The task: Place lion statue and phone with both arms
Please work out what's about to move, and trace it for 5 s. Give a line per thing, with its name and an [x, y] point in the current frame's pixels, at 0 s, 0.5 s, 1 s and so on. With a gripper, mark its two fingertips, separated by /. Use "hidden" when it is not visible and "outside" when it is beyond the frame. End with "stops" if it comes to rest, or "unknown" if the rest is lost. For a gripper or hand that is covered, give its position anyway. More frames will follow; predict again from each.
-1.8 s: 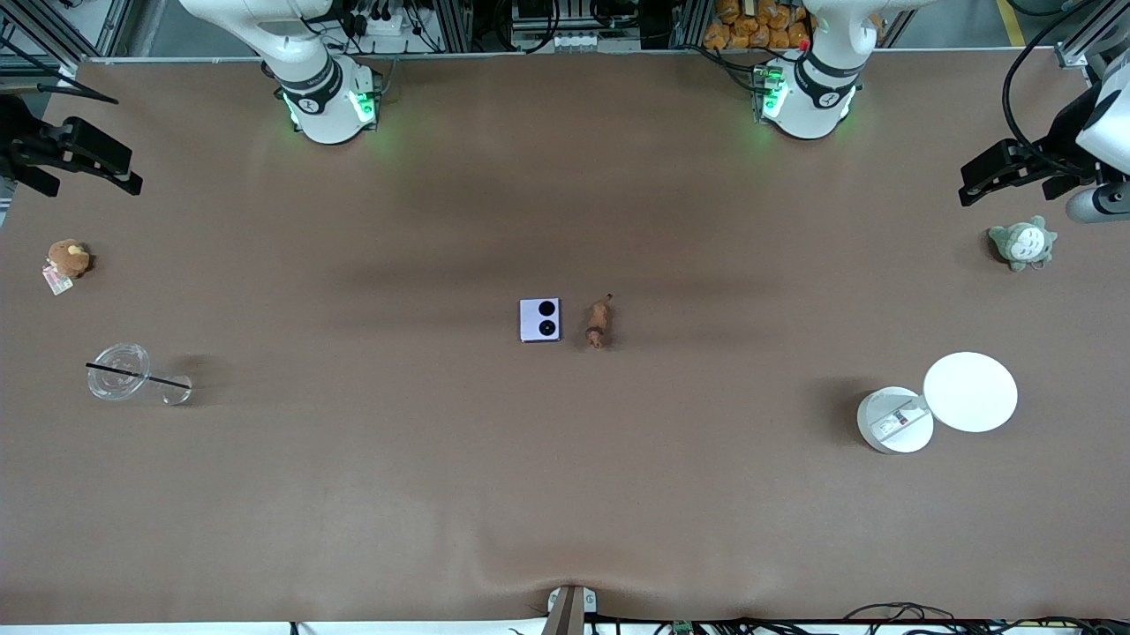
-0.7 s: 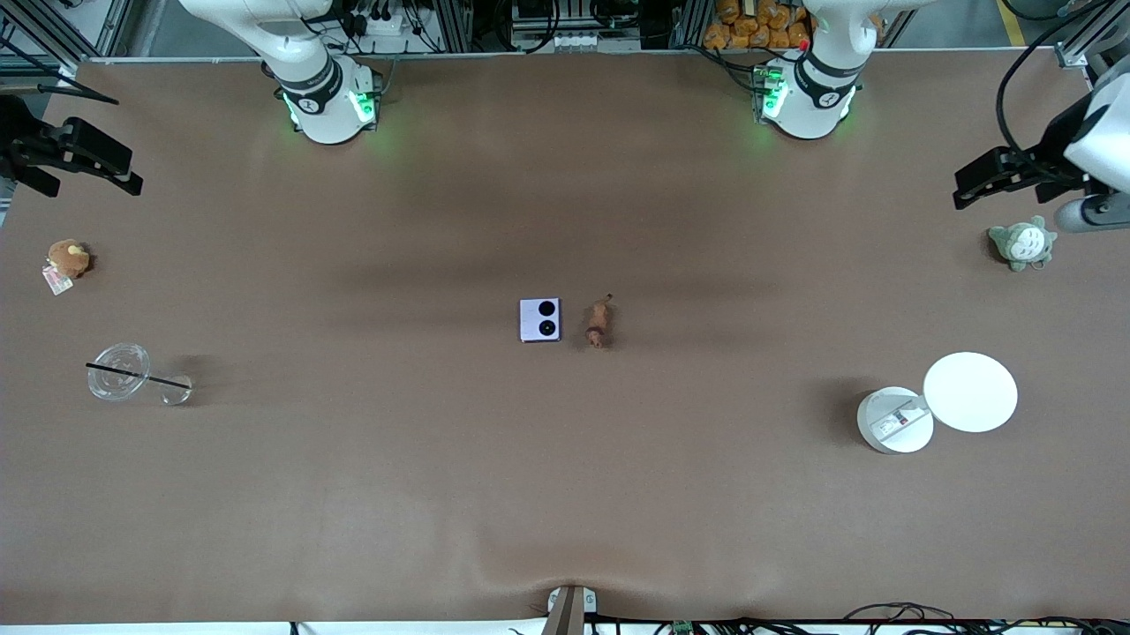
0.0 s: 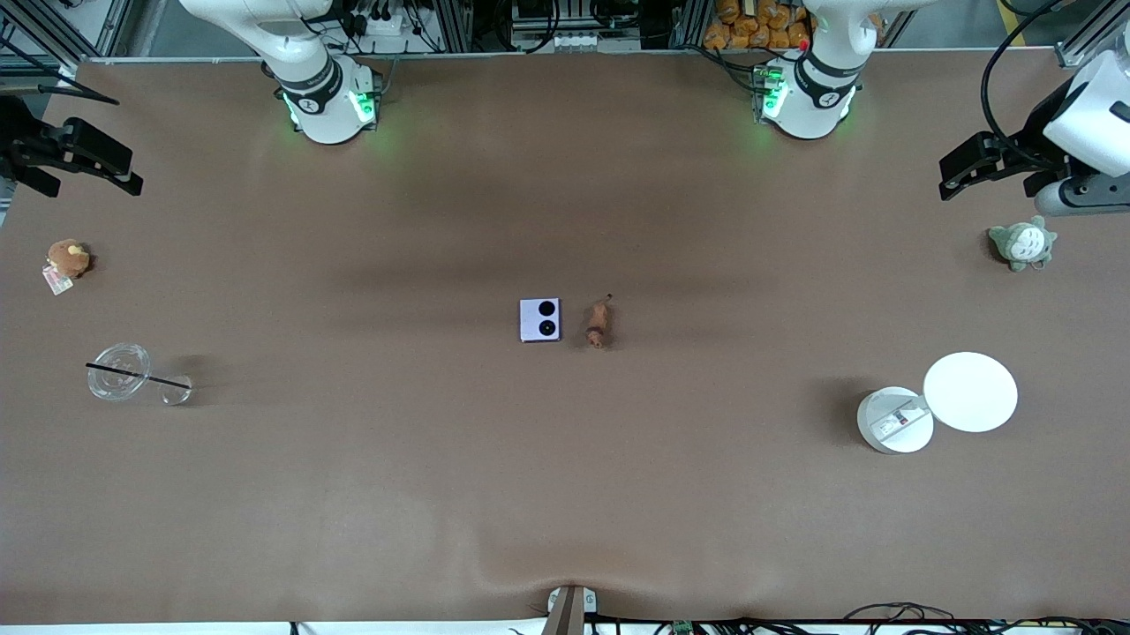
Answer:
robot's left gripper: [945, 197]/[1022, 192] [876, 224]/[947, 226] [735, 288]/[796, 290] [619, 335]/[671, 330] [575, 335]/[622, 328] [577, 332]/[610, 328] [599, 340]/[618, 340] [696, 392]/[716, 392] [765, 416]/[785, 415] [819, 423]/[839, 423] [818, 421]/[838, 420]
robot's right gripper: [62, 191]/[139, 189] [64, 191]/[141, 189] [66, 192]/[142, 190] [70, 192]/[147, 189] [88, 207]/[162, 204] [137, 232]/[205, 228] [185, 232]/[247, 223] [316, 257]/[374, 244] [421, 292]/[472, 279] [484, 323]/[531, 315] [492, 336]/[537, 330]

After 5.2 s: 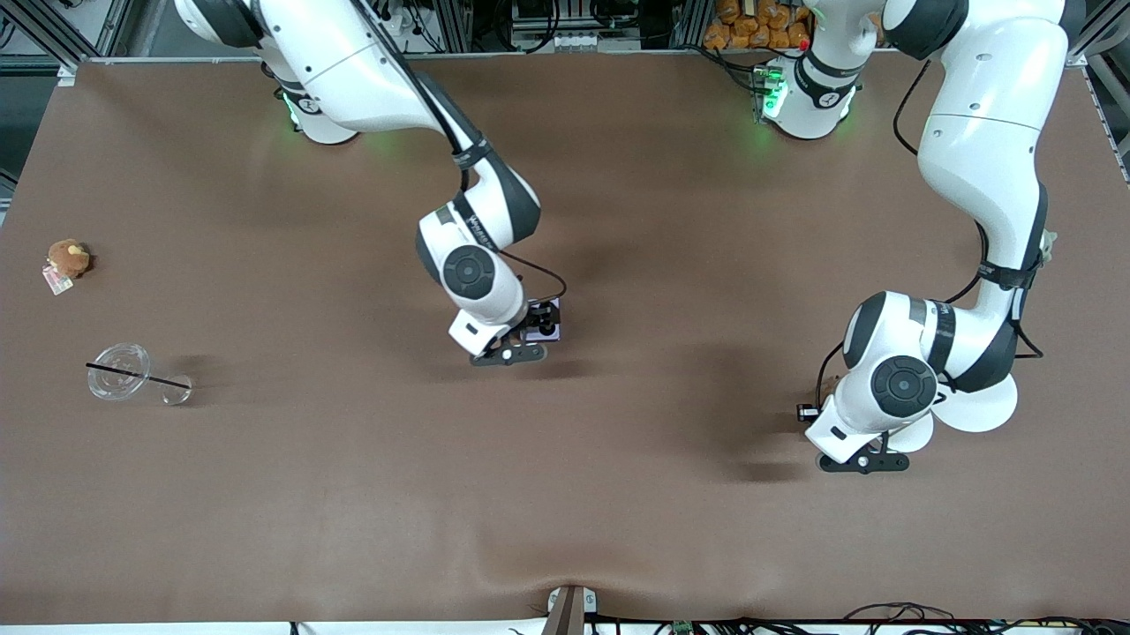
lavender folded phone: [540, 319] [540, 319] [540, 320] [530, 326] [466, 361] [390, 382] [306, 391] [259, 395] [231, 394] [238, 391] [246, 387]
robot's left gripper: [819, 420]/[838, 419] [820, 420]/[850, 418] [812, 418]/[866, 415] [856, 383]/[922, 376] [922, 293]/[992, 277] [961, 248]/[1035, 229] [962, 195]/[1039, 176] [958, 175]/[1037, 162] [980, 175]/[1053, 161] [973, 196]/[1045, 182] [966, 205]/[1036, 191]
robot's right gripper: [501, 330]/[546, 324] [517, 323]/[561, 318] [521, 322]/[565, 318] [516, 326]/[554, 324] [447, 356]/[487, 362] [365, 384]/[405, 395] [279, 387]/[319, 397] [238, 396]/[276, 403] [215, 395]/[251, 399] [228, 387]/[264, 390] [213, 390]/[256, 393]

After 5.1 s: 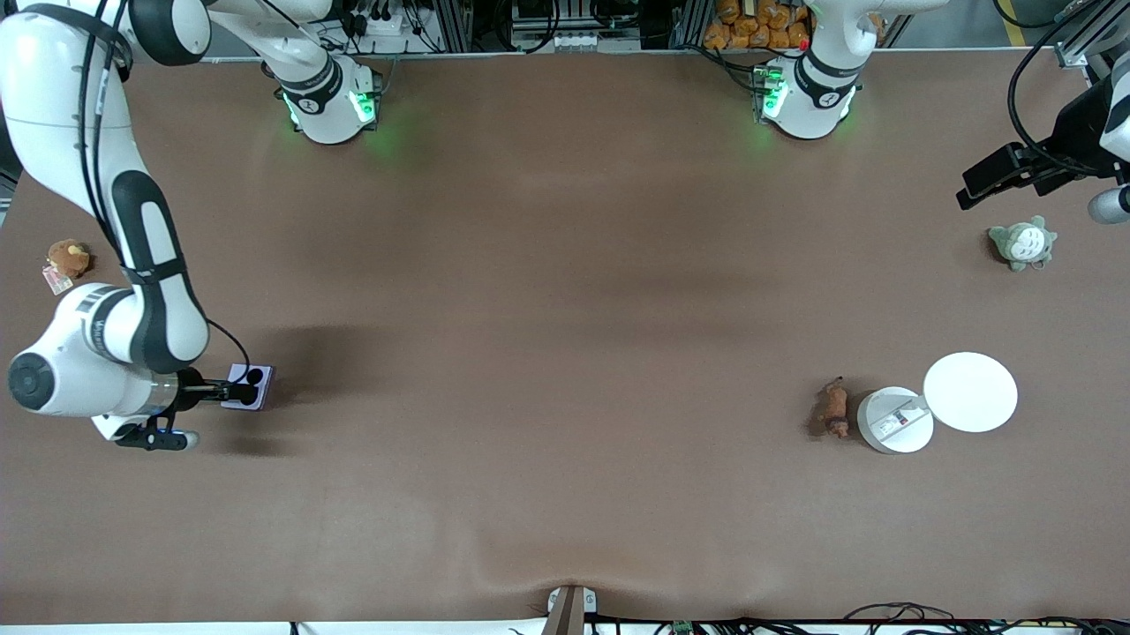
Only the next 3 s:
robot's left gripper: [964, 206]/[1034, 191] [961, 206]/[1030, 192] [955, 206]/[1024, 192] [954, 207]/[1024, 193] [955, 207]/[1026, 193] [965, 191]/[1042, 182] [972, 182]/[1052, 174]
robot's right gripper: [210, 390]/[252, 393] [183, 396]/[231, 394] [122, 404]/[183, 395] [54, 329]/[124, 318] outside/[48, 188] outside/[71, 167] [17, 162]/[99, 154]

